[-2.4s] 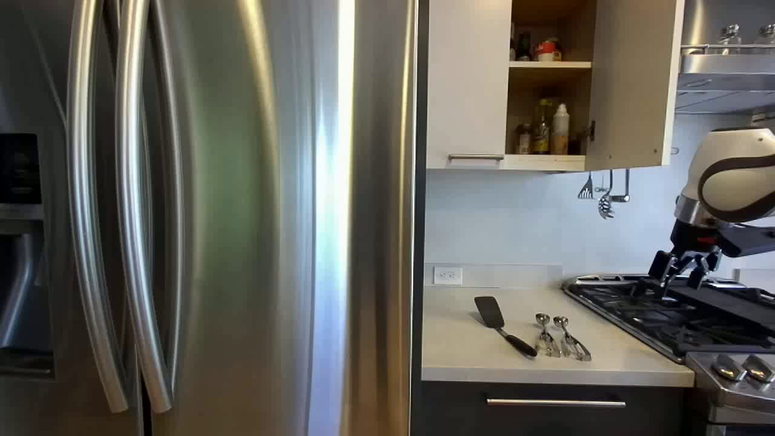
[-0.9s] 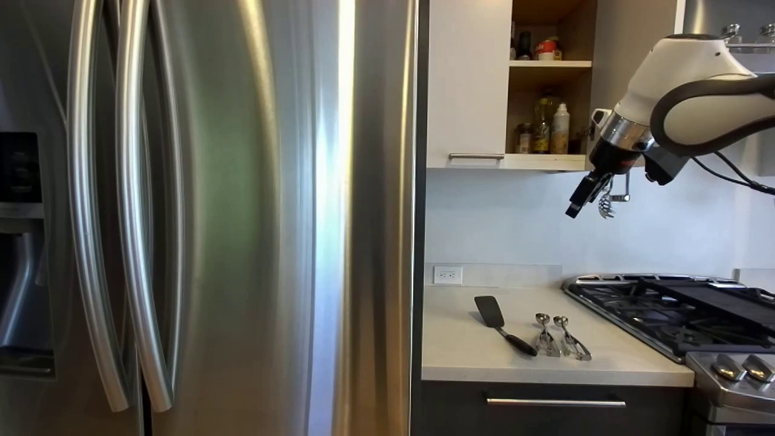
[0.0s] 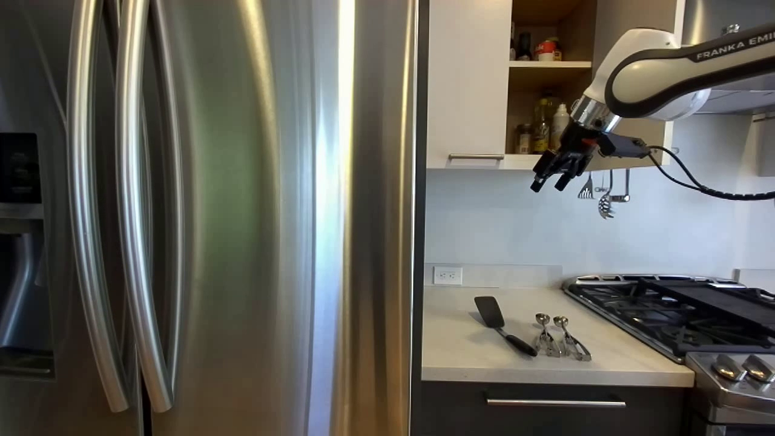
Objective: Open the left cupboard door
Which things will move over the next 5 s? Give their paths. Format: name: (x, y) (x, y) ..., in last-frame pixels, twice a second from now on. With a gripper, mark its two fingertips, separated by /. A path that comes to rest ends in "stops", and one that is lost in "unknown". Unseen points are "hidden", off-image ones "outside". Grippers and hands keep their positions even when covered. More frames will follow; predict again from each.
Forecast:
gripper: (557, 189)/(535, 191) (543, 183)/(517, 175) (539, 181)/(513, 170) (535, 177)/(507, 162) (533, 169)/(508, 150) (521, 150)/(512, 136) (512, 132)/(511, 131) (507, 130)/(507, 130) (513, 136)/(513, 136) (507, 134)/(507, 134) (502, 136)/(502, 136)

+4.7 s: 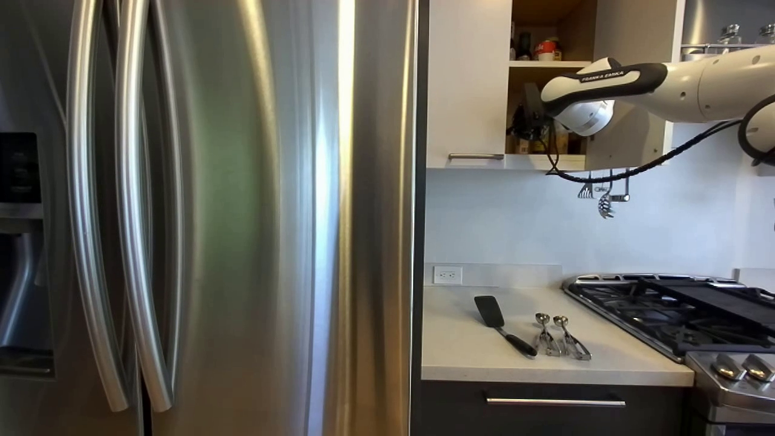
white cupboard door with metal handle: (467, 82) (467, 82) (469, 82) (470, 82) (470, 82) (467, 81) (460, 81) (455, 80) (449, 80) stops
gripper: (506, 135)/(506, 135) (502, 139)/(502, 139) (504, 141)/(504, 141) (506, 139)/(506, 139) (507, 136)/(506, 136) (500, 133)/(500, 133) (486, 131)/(486, 131) (479, 130)/(479, 130) (469, 127)/(469, 127) stops

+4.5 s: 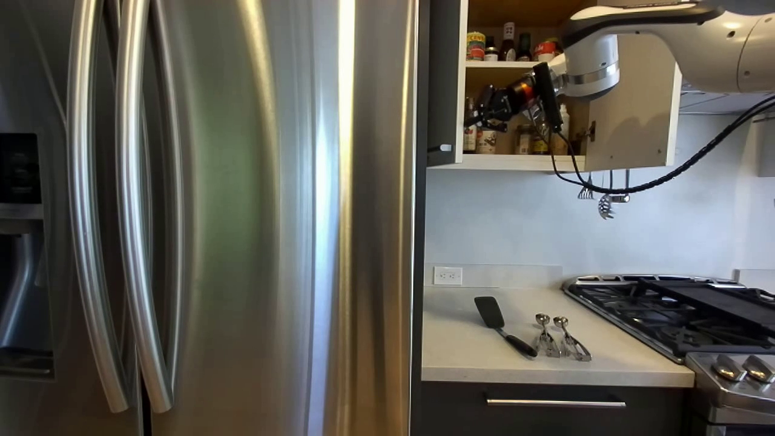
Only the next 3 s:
gripper: (465, 126)/(464, 126) (464, 127)/(464, 127) (463, 128)/(463, 128) (479, 143)/(479, 143) (513, 149)/(505, 144) (549, 134)/(524, 130) (565, 115)/(535, 111)

